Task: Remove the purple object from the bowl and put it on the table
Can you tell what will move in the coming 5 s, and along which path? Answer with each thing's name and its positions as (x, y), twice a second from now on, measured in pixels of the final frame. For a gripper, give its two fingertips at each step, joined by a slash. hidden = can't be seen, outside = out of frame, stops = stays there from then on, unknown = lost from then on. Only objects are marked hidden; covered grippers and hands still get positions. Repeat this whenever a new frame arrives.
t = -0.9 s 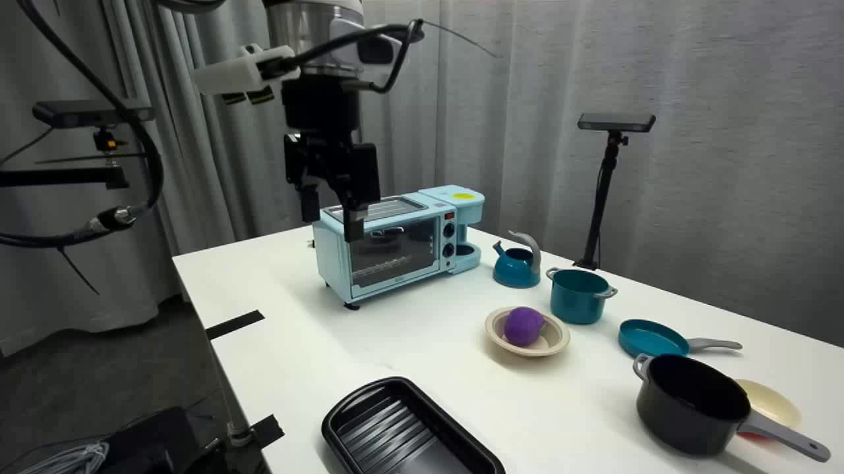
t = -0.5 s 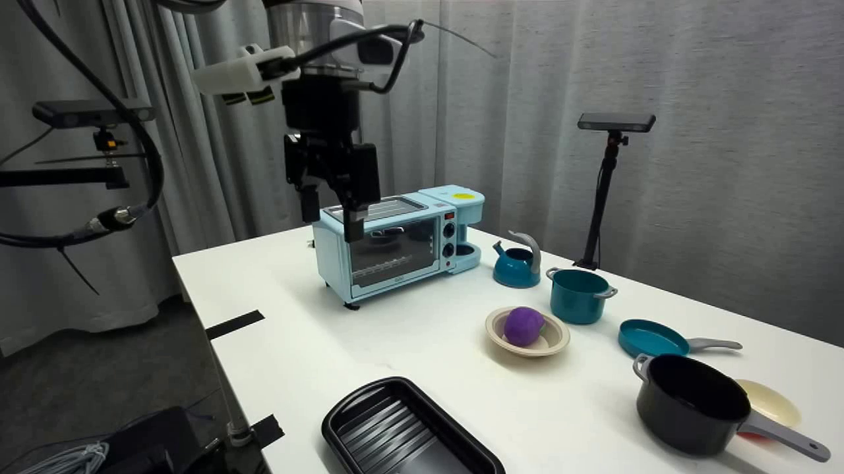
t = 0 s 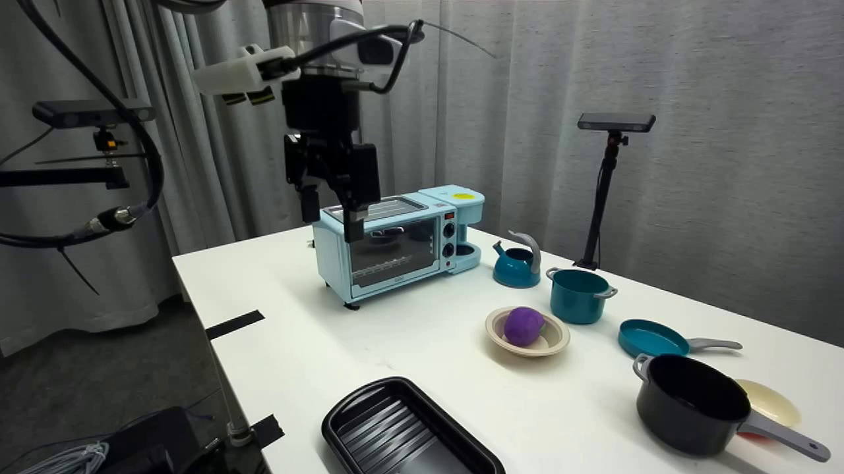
purple plush eggplant: (524, 327) (524, 327) (524, 327) (524, 327) (524, 327) (524, 327) (524, 327) (524, 326) (528, 317) (533, 308) (531, 276)
gripper: (355, 240)/(315, 222) (355, 240)/(315, 222) (355, 240)/(315, 222) (377, 241)/(338, 224) (432, 248)/(396, 231) (479, 268)/(446, 251) (486, 304)/(459, 285) (513, 317)/(488, 298) (537, 332)/(515, 315) (536, 322)/(528, 315) (539, 265)/(533, 261)

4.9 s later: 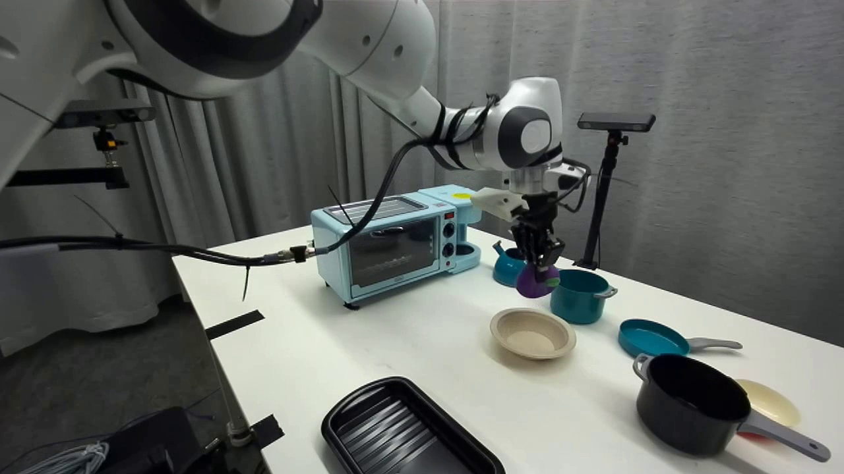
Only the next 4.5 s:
purple plush eggplant: (537, 280) (514, 263) (486, 304) (475, 369) (474, 388) stops
gripper: (541, 281)/(535, 277) (522, 249)/(516, 245) (489, 299)/(482, 294) (474, 379)/(468, 373) (481, 392)/(471, 382) (490, 382)/(465, 358) (493, 349)/(466, 324) (486, 346)/(459, 320) stops

